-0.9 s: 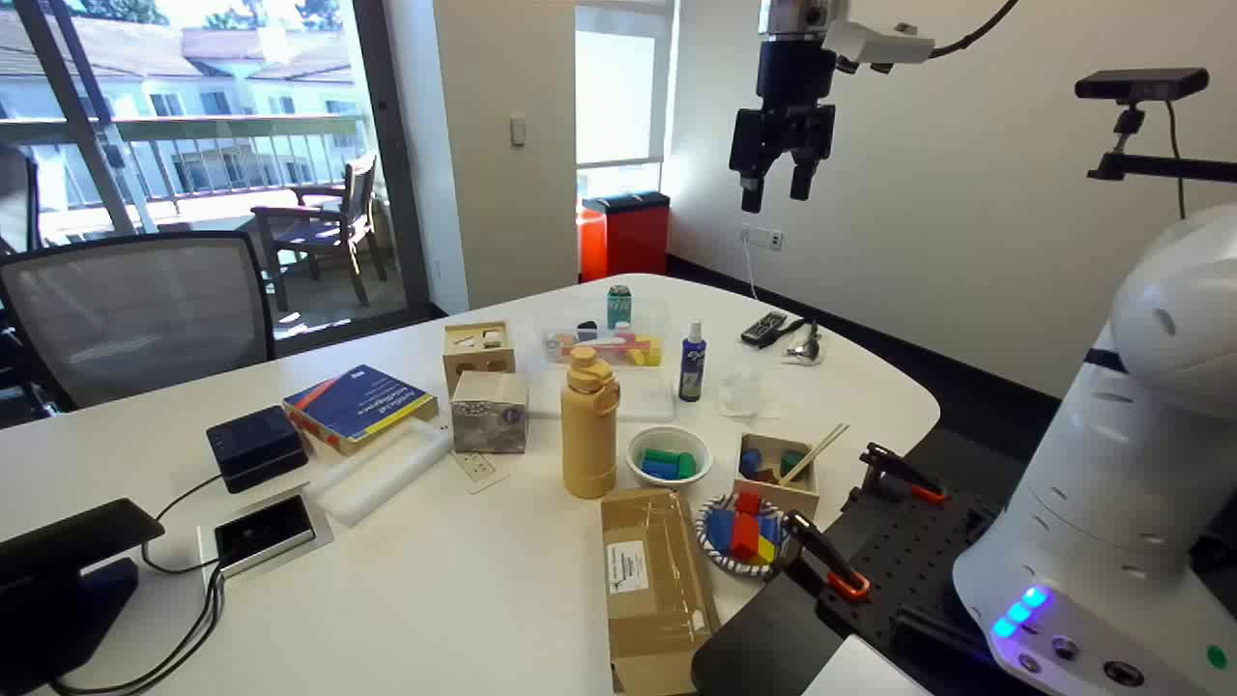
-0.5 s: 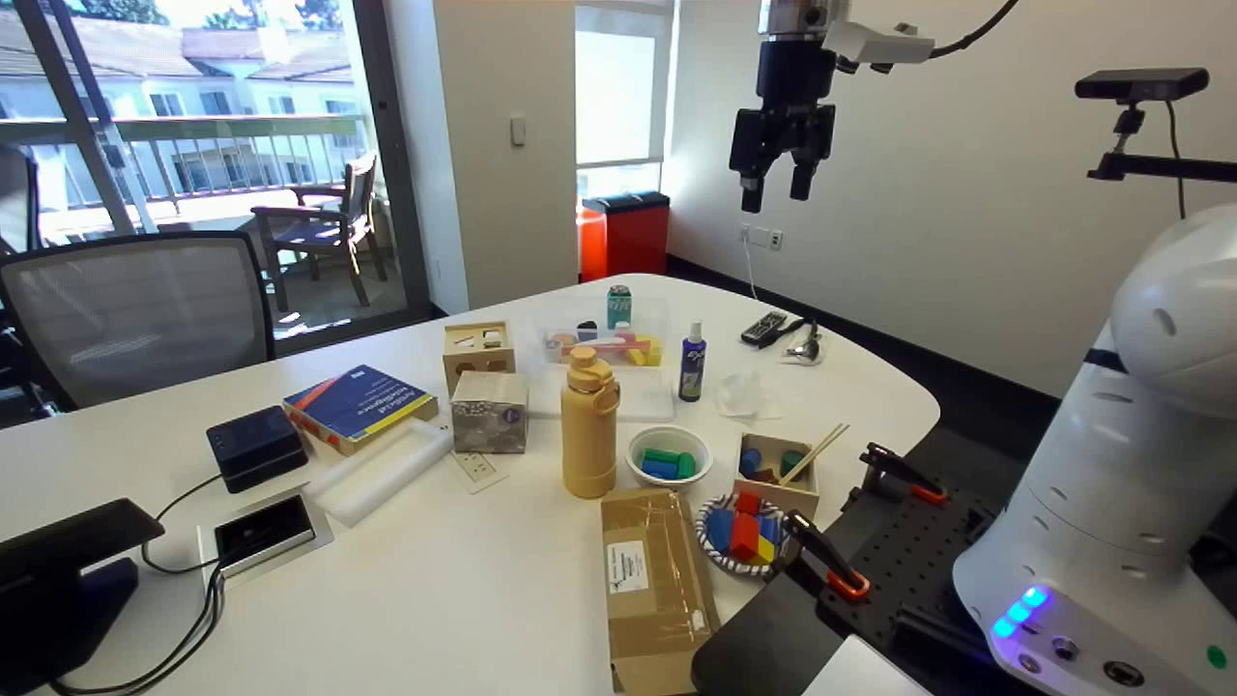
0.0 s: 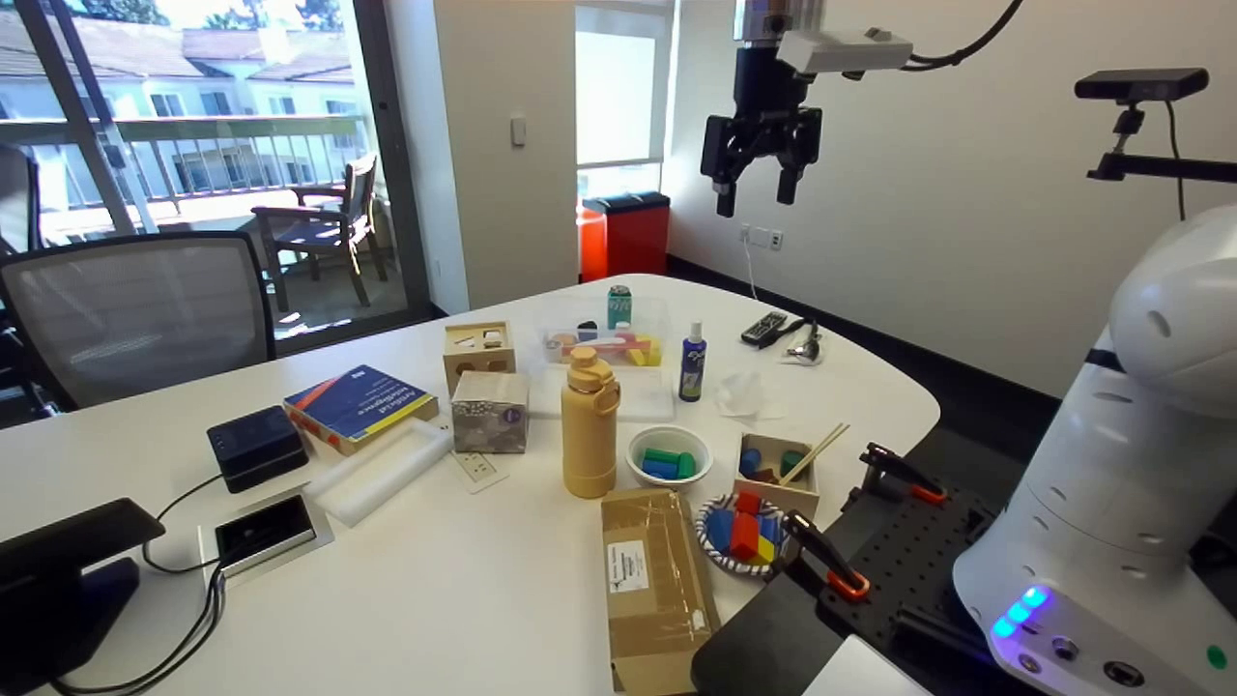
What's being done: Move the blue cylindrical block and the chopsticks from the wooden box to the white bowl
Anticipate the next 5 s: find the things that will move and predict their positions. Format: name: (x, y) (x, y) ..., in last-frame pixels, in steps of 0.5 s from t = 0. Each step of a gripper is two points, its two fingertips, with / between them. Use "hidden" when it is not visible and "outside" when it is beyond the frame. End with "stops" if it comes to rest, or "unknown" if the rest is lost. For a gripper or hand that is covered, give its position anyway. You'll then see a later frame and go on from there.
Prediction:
gripper: (780, 203)/(726, 214) (772, 297)/(713, 302) (798, 383)/(739, 379) (813, 437)/(758, 419) (810, 450)/(760, 428) (804, 465)/(757, 444) (802, 474)/(757, 453) (796, 472)/(753, 450) (788, 474)/(746, 451) (794, 493)/(751, 468) (790, 487)/(757, 467)

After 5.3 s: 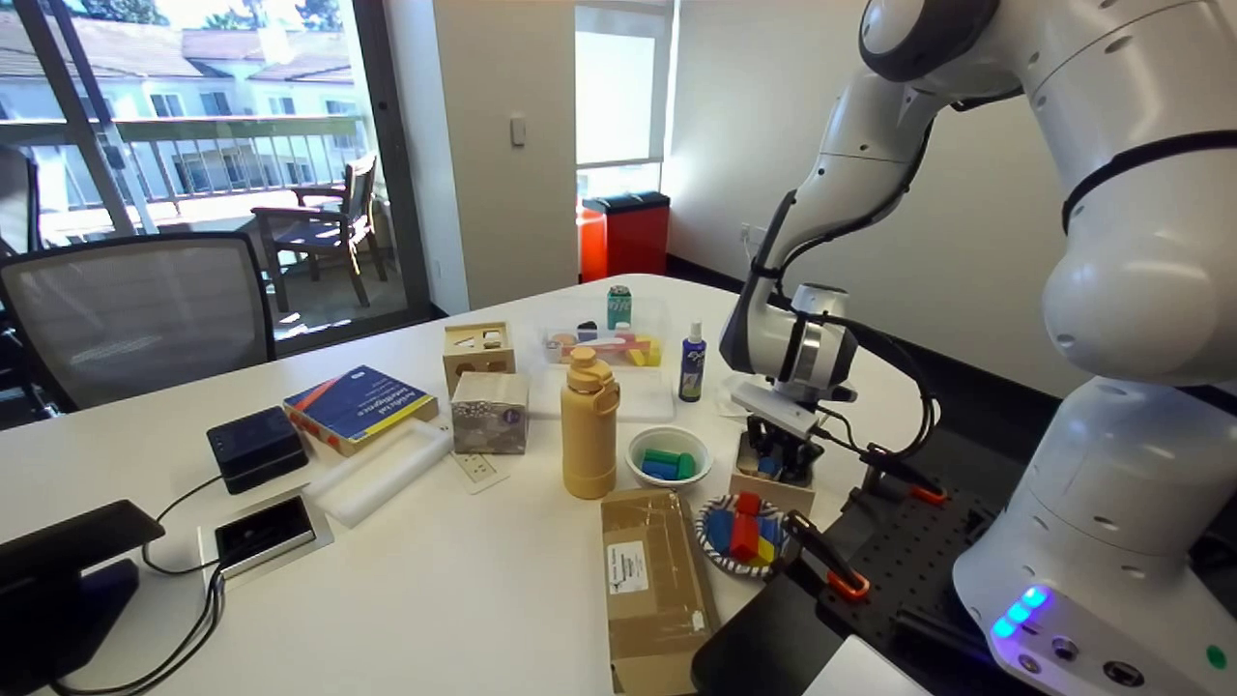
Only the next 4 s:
blue cylindrical block: (767, 466) (766, 456) (767, 444) (752, 429) (731, 417) (698, 426) (688, 431) (675, 447) (663, 462)
wooden chopsticks: (796, 454) (790, 448) (784, 445) (764, 434) (741, 424) (710, 433) (704, 440) (709, 450) (714, 460)
gripper: (785, 485)/(765, 472) (783, 477)/(766, 467) (785, 458)/(767, 449) (772, 443)/(753, 434) (747, 430)/(728, 424) (712, 435)/(692, 431) (706, 440)/(686, 436) (711, 447)/(671, 436) (720, 448)/(674, 434)

